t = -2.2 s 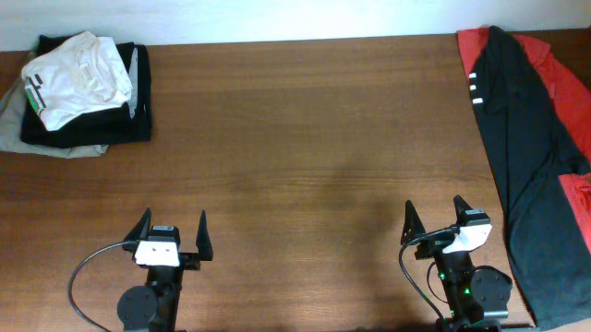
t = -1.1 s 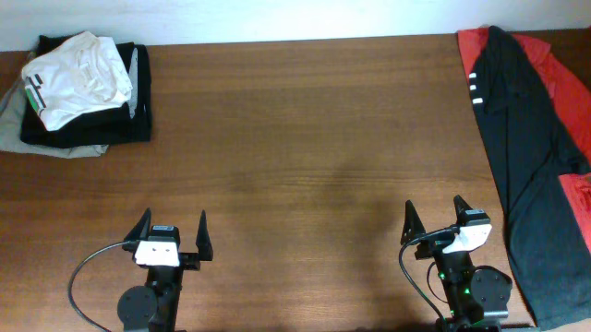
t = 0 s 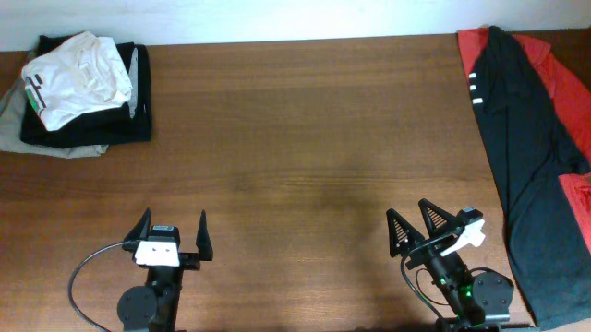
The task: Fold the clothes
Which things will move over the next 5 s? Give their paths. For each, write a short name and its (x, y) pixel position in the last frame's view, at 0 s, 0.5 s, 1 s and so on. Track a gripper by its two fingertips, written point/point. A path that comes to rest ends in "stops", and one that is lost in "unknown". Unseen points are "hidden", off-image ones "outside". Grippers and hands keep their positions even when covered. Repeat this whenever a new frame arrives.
dark green Nike T-shirt: (537, 179) (537, 179) (537, 179) (537, 179) (537, 179) (537, 179) (537, 179) (506, 176) (428, 167) (363, 168) (344, 178)
robot's right gripper: (390, 210)/(421, 201) (410, 191)/(446, 181) (464, 99)/(516, 106) (568, 130)/outside (586, 159)/outside (580, 163)/outside (579, 167)/(582, 170) (589, 124)/(589, 124) (372, 77)/(372, 77) (218, 162)/(222, 160) (314, 113)/(349, 119)

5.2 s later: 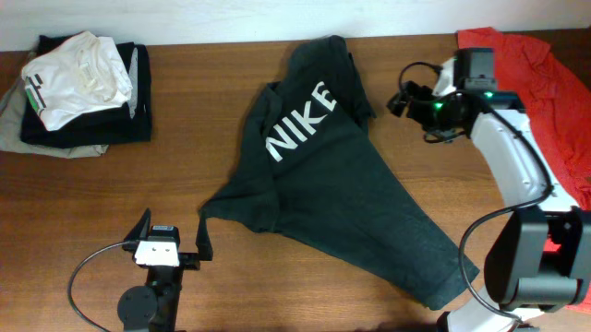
robot's left gripper: (150, 210)/(201, 212) (174, 203)/(223, 218) (189, 158)/(234, 181) (244, 170)/(284, 192) (248, 202)/(281, 221) (254, 210)/(278, 225) (260, 217)/(273, 225) (258, 214)/(271, 223) (264, 218)/(276, 227) stops
robot's right gripper: (389, 104)/(422, 123) (417, 105)/(449, 128) stops

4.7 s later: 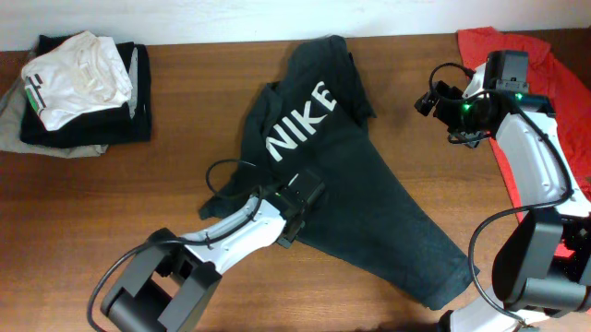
dark green Nike T-shirt: (336, 183) (336, 183) (336, 181) (295, 192) (295, 192) (287, 168) (296, 139) (297, 133) stops
robot's left gripper: (266, 217)/(279, 226) (269, 221)/(269, 221) (238, 176)/(238, 176) (118, 175)/(118, 175) (127, 176)/(127, 176) (137, 175)/(137, 175) (164, 179)/(164, 179) stops
robot's right gripper: (418, 104)/(449, 127) (418, 104)/(449, 127) (418, 104)/(449, 127) (380, 158)/(416, 174) (362, 233)/(397, 237) (382, 177)/(382, 177) (386, 139)/(428, 149) (410, 167)/(436, 176) (405, 163)/(424, 170) (410, 157)/(419, 161) (414, 127)/(430, 132)

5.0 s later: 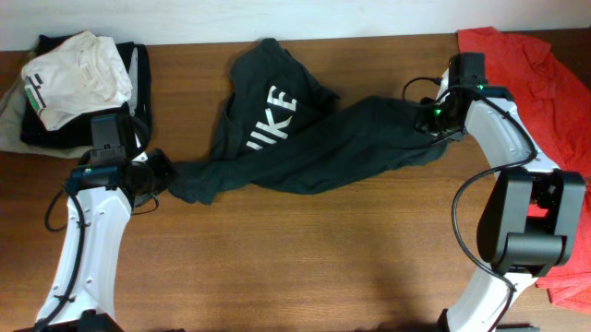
dark green Nike T-shirt: (298, 133) (297, 133) (296, 133) (296, 133) (295, 132) (298, 132) (299, 132) (304, 133) (292, 188) (314, 180) (308, 179)
robot's left gripper: (164, 177)/(164, 177) (164, 177)/(164, 177) (164, 177)/(164, 177) (164, 177)/(164, 177) (163, 176)/(163, 176) (163, 176)/(163, 176) (163, 177)/(163, 177) (162, 161)/(162, 161) (45, 140)/(45, 140) (4, 0)/(4, 0) (166, 65)/(202, 51)
robot's right gripper: (415, 125)/(430, 130) (409, 168)/(428, 174) (411, 151)/(422, 155) (418, 121)/(419, 121) (387, 116)/(421, 126) (414, 142)/(442, 147) (419, 145)/(430, 147) (445, 153)/(445, 153) (545, 134)/(546, 134) outside (424, 70)/(463, 84)

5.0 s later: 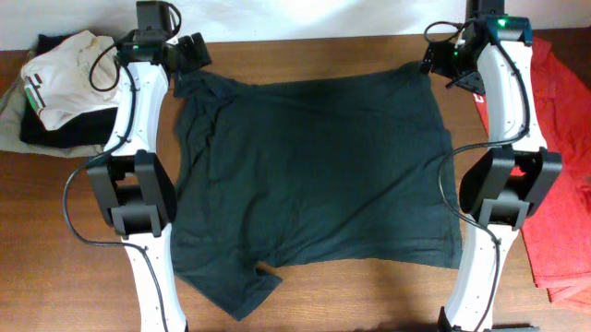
dark green Nike T-shirt: (307, 179) (307, 179) (307, 179) (307, 179) (307, 179) (307, 179) (307, 179) (307, 179) (307, 179) (309, 176) (315, 160)
robot's left gripper: (167, 66)/(204, 52) (129, 98)/(180, 83) (100, 145)/(164, 129) (174, 249)/(220, 232) (193, 292)/(236, 273) (188, 294)/(228, 271) (194, 302)/(230, 273) (206, 297)/(222, 283) (209, 295)/(221, 284) (220, 287)/(221, 286) (207, 207)/(207, 207)
robot's right gripper: (425, 72)/(464, 87) (423, 93)/(464, 118) (405, 94)/(453, 114) (475, 94)/(527, 118) (486, 145)/(540, 172) (440, 180)/(482, 205) (430, 180)/(469, 206) (406, 200)/(441, 225) (437, 233)/(472, 263) (440, 250)/(449, 259) (456, 207)/(456, 207)

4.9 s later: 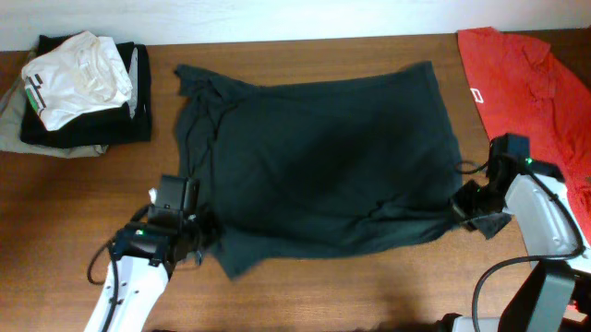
dark green Nike T-shirt: (315, 165) (316, 138) (316, 138) (315, 139) (312, 144) (314, 150) (319, 150) (323, 150) stops
robot's left gripper: (212, 240)/(212, 240) (203, 153)/(203, 153) (164, 160)/(204, 145) (214, 184)/(216, 183) (175, 219)/(175, 219) (150, 156)/(174, 142) (229, 88)/(253, 80) (223, 93)/(237, 88) (232, 92)/(232, 92) stops
robot's right gripper: (457, 225)/(458, 226) (448, 164)/(448, 164) (434, 134)/(469, 158) (416, 173)/(417, 173) (420, 192)/(421, 193) (430, 151)/(468, 170) (385, 153)/(427, 165) (386, 142)/(425, 152) (430, 77)/(456, 88) (421, 76)/(446, 80) (433, 83)/(435, 84)

